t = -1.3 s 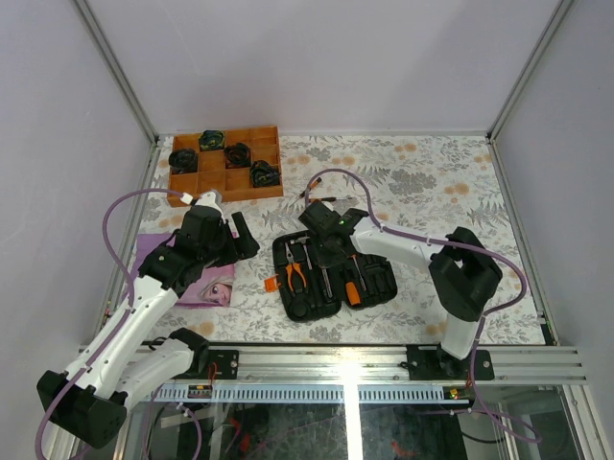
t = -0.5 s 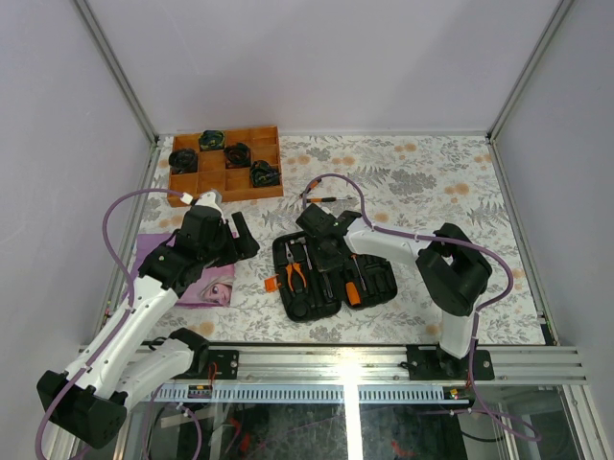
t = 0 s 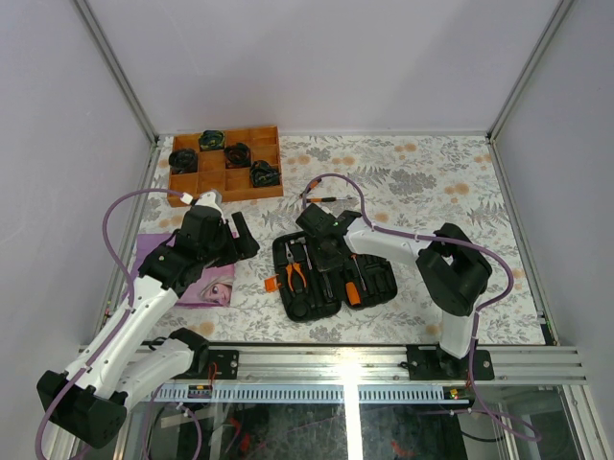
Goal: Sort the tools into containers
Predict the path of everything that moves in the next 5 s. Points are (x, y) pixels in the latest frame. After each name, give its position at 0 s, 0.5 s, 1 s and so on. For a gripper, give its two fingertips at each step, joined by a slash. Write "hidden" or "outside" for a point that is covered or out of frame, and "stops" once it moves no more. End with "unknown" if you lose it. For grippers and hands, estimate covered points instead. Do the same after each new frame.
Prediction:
robot's left gripper: (229, 252)/(256, 244) (230, 252)/(256, 244) (230, 252)/(256, 244) (230, 252)/(256, 244) (230, 252)/(256, 244) (230, 252)/(257, 245) (230, 253)/(257, 245) (230, 253)/(256, 245) (227, 237)/(254, 228) (236, 196)/(263, 183) (245, 164)/(269, 147)
robot's right gripper: (326, 269)/(326, 269) (327, 267)/(327, 267) (324, 266)/(327, 265) (321, 263)/(324, 262) (322, 262)/(323, 262) (321, 260)/(322, 260) (317, 261)/(323, 259) (322, 252)/(330, 249) (330, 230)/(341, 226) (317, 199)/(329, 190) (321, 198)/(330, 187)

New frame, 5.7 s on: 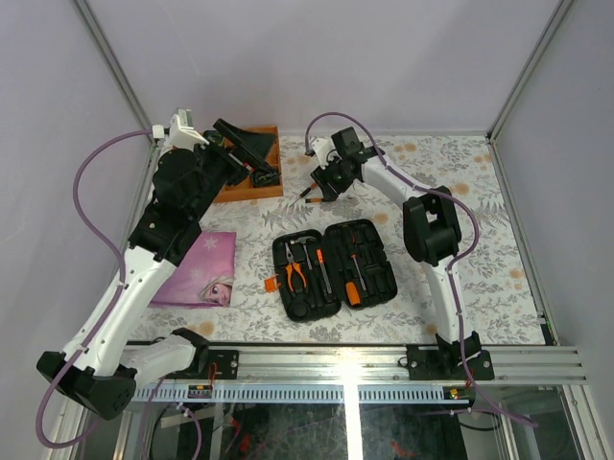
robot's left gripper: (247, 151)/(269, 132) (250, 148)/(271, 128) (249, 150)/(272, 131) (252, 150)/(274, 130) (250, 149)/(272, 129) (242, 151)/(265, 133) (238, 166)/(264, 149) (237, 168)/(264, 151) (239, 168)/(265, 151) (235, 180)/(264, 164) (215, 203)/(249, 192)
robot's right gripper: (326, 197)/(335, 186) (326, 192)/(336, 181) (325, 189)/(337, 181) (321, 191)/(337, 198) (321, 187)/(336, 196) (309, 176)/(324, 183) (298, 190)/(313, 193) (291, 199)/(305, 200) (291, 209)/(304, 209) (299, 200)/(313, 200) (317, 196)/(334, 204)

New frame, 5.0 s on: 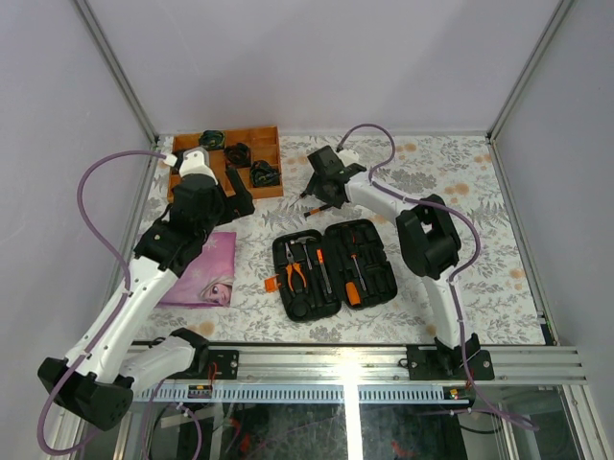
small black-and-orange screwdriver: (321, 208) (321, 208) (322, 208) (326, 206) (328, 207) (330, 209) (328, 204) (358, 186) (381, 218) (387, 240) (385, 251)
robot's left gripper: (212, 204)/(247, 194) (210, 212)/(246, 202) (210, 212)/(246, 202) (208, 216)/(243, 206) (200, 229)/(236, 219) (196, 238)/(232, 228) (194, 243)/(230, 233) (194, 243)/(230, 232) (200, 244)/(236, 235) (215, 251)/(248, 238) (220, 254)/(253, 241)
robot's right gripper: (314, 193)/(331, 201) (318, 196)/(335, 203) (326, 201)/(334, 204) (328, 199)/(331, 199) (326, 201)/(337, 201) (328, 205)/(333, 205) (326, 200)/(329, 200) (358, 170)/(360, 170) (381, 213)/(384, 213) (390, 233)/(392, 233) (386, 240)/(388, 240)

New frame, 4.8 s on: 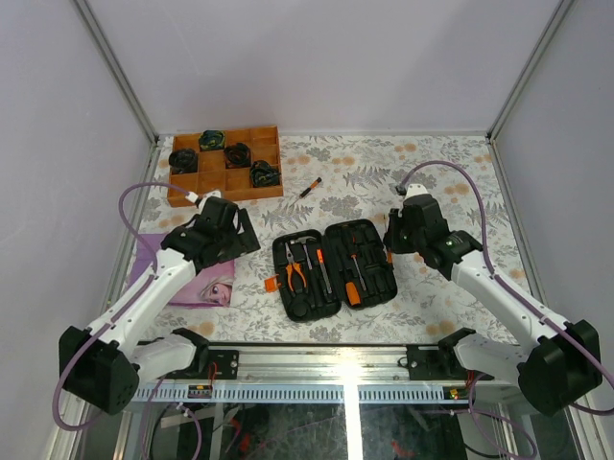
small black-and-orange screwdriver: (388, 249) (381, 256) (374, 263) (371, 269) (372, 273) stops
robot's left gripper: (221, 256)/(254, 244) (217, 253)/(247, 238) (217, 254)/(246, 237) (218, 255)/(247, 239) (219, 256)/(248, 239) (219, 257)/(248, 241) (222, 259)/(251, 243) (225, 260)/(255, 246) (226, 257)/(256, 244) (230, 257)/(260, 245) (230, 248)/(261, 237)
robot's right gripper: (385, 239)/(388, 239) (380, 245)/(383, 245) (367, 259)/(369, 258) (369, 267)/(371, 266) (369, 272)/(373, 271) (371, 270)/(376, 269) (373, 269)/(374, 269) (371, 272)/(371, 272) (371, 275)/(371, 275) (370, 278)/(370, 278) (366, 269)/(372, 267)

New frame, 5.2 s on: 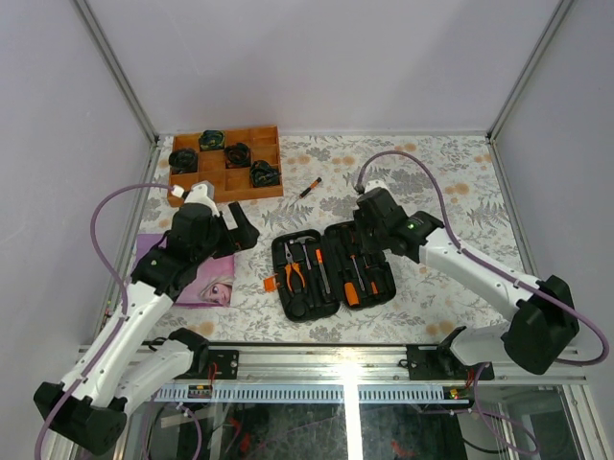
small black-and-orange screwdriver: (308, 190) (308, 190) (308, 190) (308, 190) (308, 190) (308, 190) (308, 190) (313, 193) (322, 197) (328, 200) (327, 202)
robot's left gripper: (224, 239)/(256, 231) (211, 241)/(244, 232) (208, 242)/(241, 232) (208, 242)/(242, 232) (209, 242)/(243, 233) (211, 243)/(245, 234) stops
robot's right gripper: (360, 243)/(369, 241) (324, 212)/(339, 204) (301, 212)/(317, 194) (303, 210)/(313, 188) (297, 197)/(300, 174) (297, 200)/(298, 178) (303, 198)/(304, 180) (308, 197)/(309, 191) (327, 201)/(327, 199) (330, 208)/(332, 199) (323, 205)/(323, 202)

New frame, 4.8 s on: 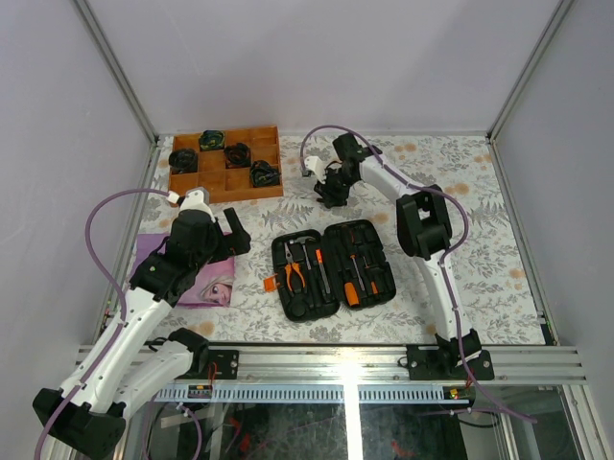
small black-and-orange screwdriver: (327, 201) (326, 202) (333, 158) (334, 197) (332, 228) (329, 237) (326, 240) (328, 242) (329, 246) (350, 250) (356, 256)
robot's left gripper: (214, 244)/(247, 235) (214, 244)/(247, 235) (213, 242)/(246, 234) (243, 235)/(273, 230) (313, 261)/(338, 263) (327, 256)/(338, 257) (333, 258)/(335, 258) (334, 261)/(336, 261) (330, 267)/(334, 267) (288, 275)/(307, 274) (263, 298)/(283, 292)
robot's right gripper: (326, 207)/(328, 200) (322, 203)/(322, 201) (331, 157)/(332, 156) (334, 196)/(335, 196) (334, 229)/(334, 229) (324, 238)/(325, 238) (327, 239)/(329, 239) (327, 239)/(331, 239) (325, 244)/(325, 244) (348, 243)/(348, 243) (356, 251)/(356, 251)

